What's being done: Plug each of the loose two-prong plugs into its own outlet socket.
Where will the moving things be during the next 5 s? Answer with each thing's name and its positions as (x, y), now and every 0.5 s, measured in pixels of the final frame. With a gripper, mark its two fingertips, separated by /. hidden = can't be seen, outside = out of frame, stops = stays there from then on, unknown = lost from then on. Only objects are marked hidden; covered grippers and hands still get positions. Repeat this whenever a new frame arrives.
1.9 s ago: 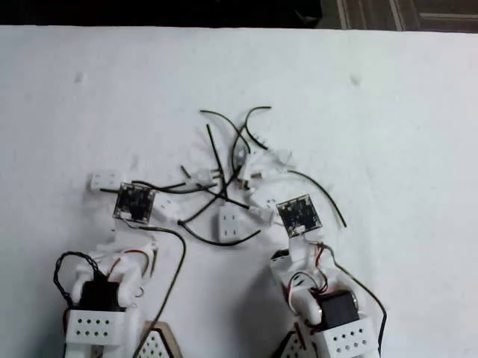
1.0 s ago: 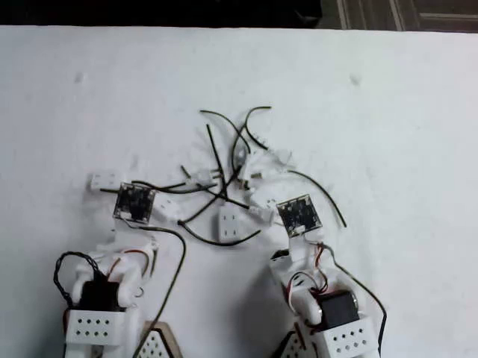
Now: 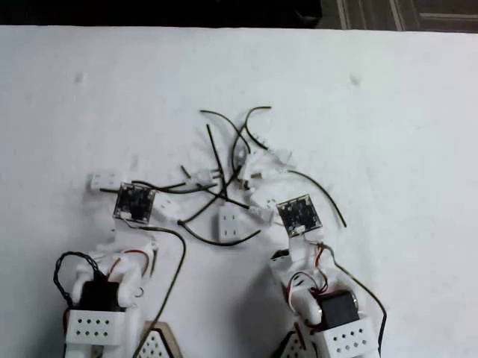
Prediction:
white outlet socket with black wire: (164, 207) (164, 207) (164, 207) (164, 207) (164, 207) (164, 207) (164, 207) (164, 207) (164, 206) (164, 205) (160, 196)
left gripper: (131, 242)/(140, 244) (127, 222)/(138, 226) (123, 202)/(135, 208) (123, 195)/(137, 211) (125, 198)/(142, 227) (146, 195)/(151, 233) (158, 199)/(159, 239) (167, 200)/(167, 234) (171, 199)/(170, 227) (166, 195)/(166, 218) (158, 187)/(161, 206)

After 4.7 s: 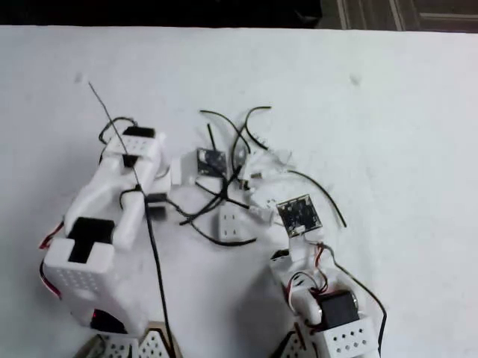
white outlet socket with black wire: (164, 204) (157, 191) (149, 178) (135, 173) (157, 217) (157, 236) (158, 241) (159, 245) stops
left gripper: (164, 194)/(164, 214) (153, 182)/(159, 201) (143, 170)/(153, 188) (127, 165)/(140, 182) (150, 209)/(163, 228) (147, 222)/(165, 248) (124, 217)/(144, 240) (102, 213)/(122, 231) (107, 224)/(129, 240) (110, 228)/(131, 244) (110, 229)/(131, 245)
right gripper: (278, 252)/(286, 249) (278, 252)/(286, 249) (278, 252)/(286, 249) (278, 252)/(286, 249) (278, 252)/(286, 249) (278, 252)/(286, 249) (278, 250)/(286, 247) (278, 249)/(286, 246) (281, 234)/(289, 229) (264, 213)/(279, 202) (255, 218)/(273, 201)

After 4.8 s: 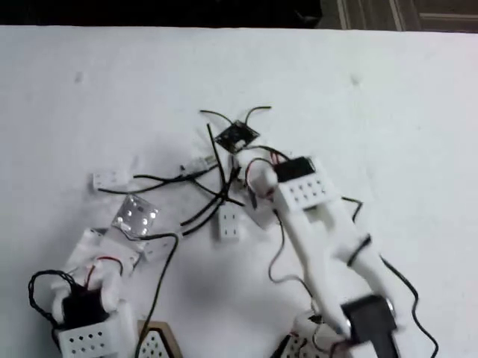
white two-prong plug with black wire: (257, 213) (255, 213) (253, 213) (252, 213) (251, 212) (249, 212) (249, 213) (252, 208) (247, 186) (225, 204) (211, 225)
left gripper: (110, 229)/(131, 245) (110, 229)/(131, 245) (110, 229)/(131, 245) (110, 229)/(131, 245) (110, 229)/(131, 245) (110, 229)/(131, 245) (110, 229)/(131, 245) (89, 197)/(120, 207) (93, 171)/(127, 176) (133, 163)/(168, 174) (175, 176)/(207, 198)
right gripper: (256, 216)/(276, 200) (252, 222)/(270, 203) (248, 229)/(265, 207) (247, 230)/(264, 207) (250, 225)/(262, 209) (249, 222)/(257, 210) (250, 222)/(258, 211) (257, 225)/(266, 216) (252, 215)/(262, 207) (226, 223)/(239, 212) (209, 235)/(223, 224)

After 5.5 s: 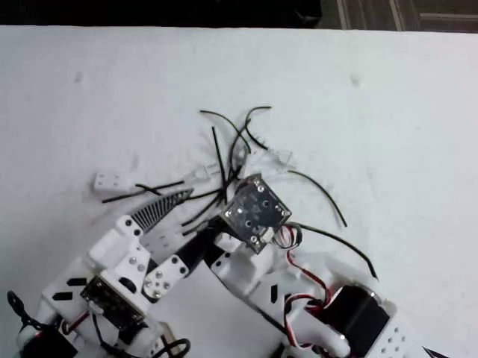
white outlet socket with black wire: (159, 245) (159, 245) (159, 245) (159, 245) (159, 245) (160, 243) (161, 231) (159, 219) (159, 226) stops
white two-prong plug with black wire: (211, 230) (206, 223) (198, 212) (225, 190) (239, 184) (239, 187) (239, 189) (239, 189) (235, 190) (213, 198) (186, 205)
left gripper: (193, 189)/(222, 218) (149, 199)/(178, 219) (103, 196)/(132, 209) (116, 209)/(141, 228) (137, 222)/(159, 256) (149, 228)/(166, 260) (153, 220)/(165, 243) (152, 209)/(167, 231) (144, 211)/(167, 237) (99, 209)/(132, 221) (81, 223)/(108, 229)
right gripper: (207, 242)/(218, 231) (199, 239)/(211, 231) (194, 236)/(205, 228) (220, 219)/(231, 212) (232, 214)/(244, 208) (232, 216)/(244, 210) (232, 216)/(244, 210) (232, 216)/(244, 210) (228, 218)/(240, 211) (209, 224)/(220, 216) (181, 226)/(192, 217)

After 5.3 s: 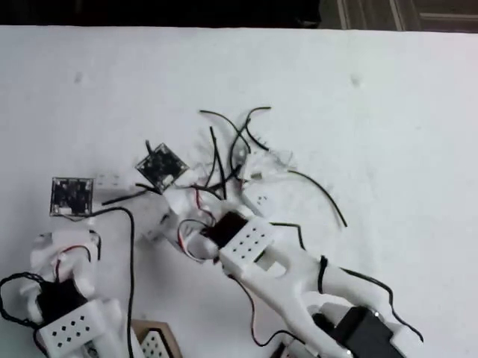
white outlet socket with black wire: (161, 229) (161, 229) (161, 229) (161, 229) (161, 229) (161, 229) (163, 229) (169, 233) (172, 237) stops
white two-prong plug with black wire: (169, 209) (164, 210) (159, 214) (158, 214) (159, 211) (159, 208) (159, 206) (164, 211) (166, 216) (167, 219) (168, 221)
right gripper: (164, 226)/(174, 217) (158, 226)/(169, 216) (154, 229)/(164, 219) (153, 229)/(163, 219) (155, 227)/(165, 217) (156, 225)/(166, 216) (157, 226)/(167, 216) (163, 230)/(173, 221) (166, 235)/(177, 225) stops

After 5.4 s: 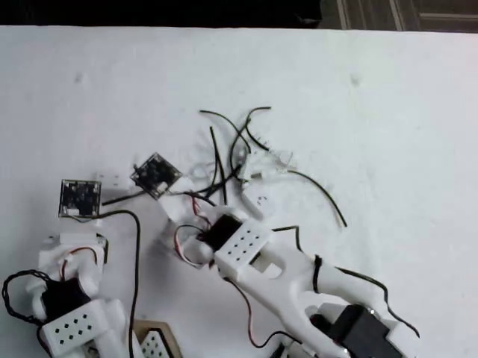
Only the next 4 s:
white two-prong plug with black wire: (168, 222) (166, 223) (165, 225) (167, 226) (194, 221) (236, 215) (245, 219) (215, 229) (183, 234)
left gripper: (82, 237)/(103, 240) (82, 237)/(103, 240) (82, 237)/(103, 240) (82, 237)/(103, 240) (91, 232)/(116, 243) (117, 227)/(145, 253) (136, 224)/(167, 257) (115, 221)/(151, 247) (91, 231)/(126, 246)
right gripper: (170, 238)/(180, 228) (169, 239)/(179, 229) (168, 240)/(178, 229) (169, 241)/(178, 231) (192, 235)/(202, 225) (234, 226)/(245, 219) (245, 233)/(257, 226) (211, 239)/(222, 231) (178, 243)/(188, 234)

